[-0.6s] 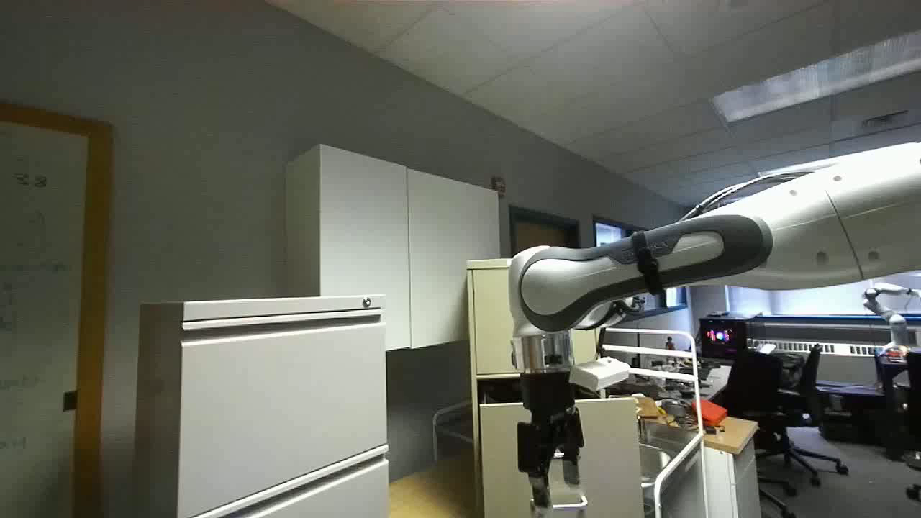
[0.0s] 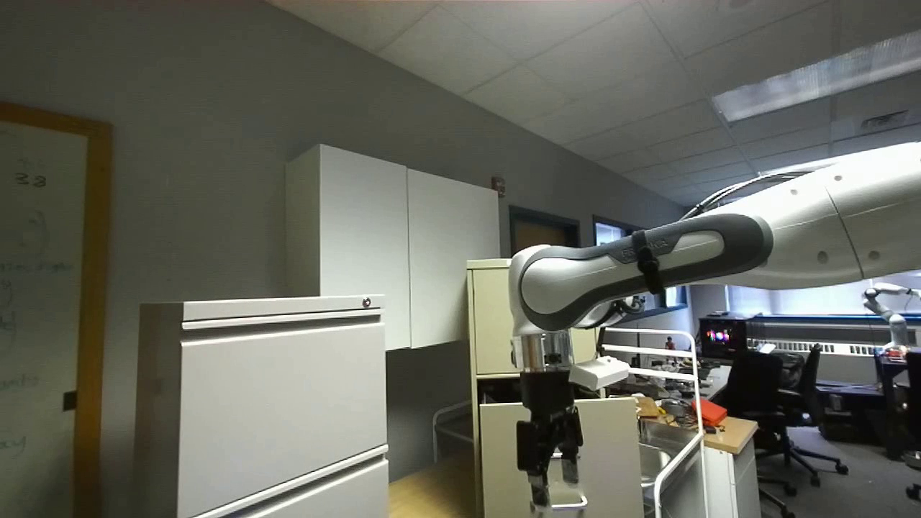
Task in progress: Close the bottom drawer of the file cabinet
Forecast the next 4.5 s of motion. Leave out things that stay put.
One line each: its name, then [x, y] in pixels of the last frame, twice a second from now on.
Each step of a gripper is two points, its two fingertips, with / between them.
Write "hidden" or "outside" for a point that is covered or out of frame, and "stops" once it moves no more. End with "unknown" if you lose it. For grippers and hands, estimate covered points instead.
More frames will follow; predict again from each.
beige file cabinet drawer: [558, 466] [558, 466] [558, 466] [558, 466] [557, 464] [554, 457] [553, 456] [553, 455] [551, 452] [546, 441]
gripper: [572, 479]/[545, 499] [574, 480]/[547, 505] [540, 504]/outside [526, 503]/[525, 507] [508, 471]/[508, 472] [482, 449]/[482, 449] [482, 431]/[482, 432] [524, 454]/[524, 454] [550, 453]/[549, 454] [542, 432]/[542, 432]

